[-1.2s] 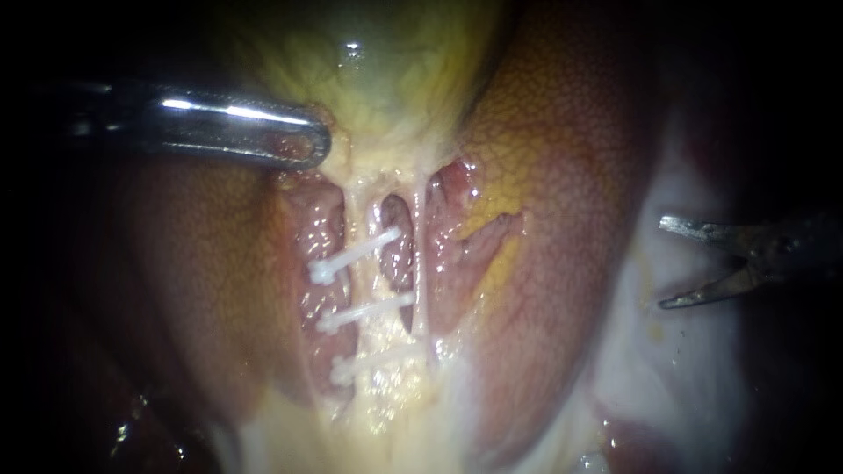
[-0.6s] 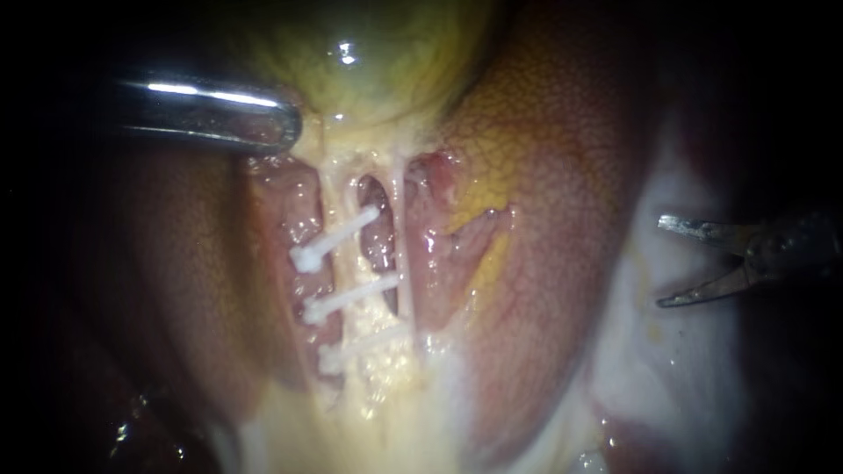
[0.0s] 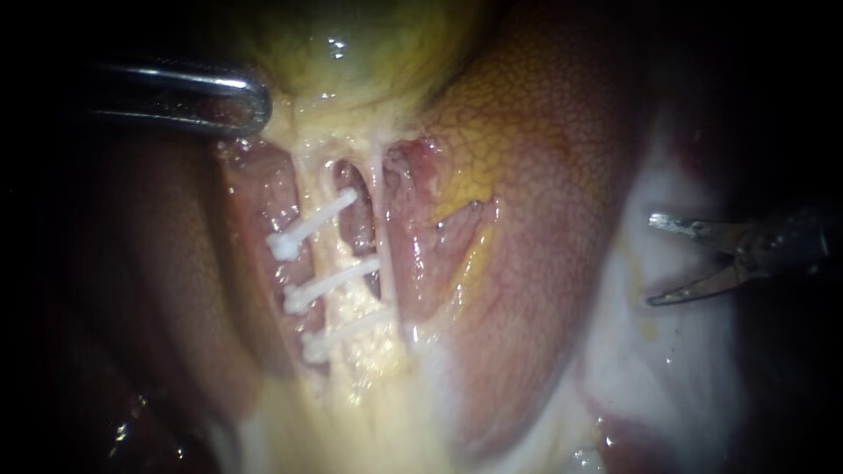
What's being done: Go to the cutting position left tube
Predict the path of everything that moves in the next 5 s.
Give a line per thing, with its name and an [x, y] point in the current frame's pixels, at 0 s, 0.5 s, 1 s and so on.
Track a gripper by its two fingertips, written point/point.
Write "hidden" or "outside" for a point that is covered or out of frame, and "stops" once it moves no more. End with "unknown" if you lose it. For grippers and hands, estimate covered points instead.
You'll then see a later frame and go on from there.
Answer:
right gripper: [649, 219]/[648, 302] [591, 224]/[597, 309] [533, 229]/[545, 316] [464, 228]/[480, 315] [399, 224]/[424, 309] [369, 225]/[387, 304] [344, 226]/[352, 299] [320, 234]/[325, 300] [279, 249]/[300, 309] [229, 262]/[281, 323] [209, 262]/[269, 327]

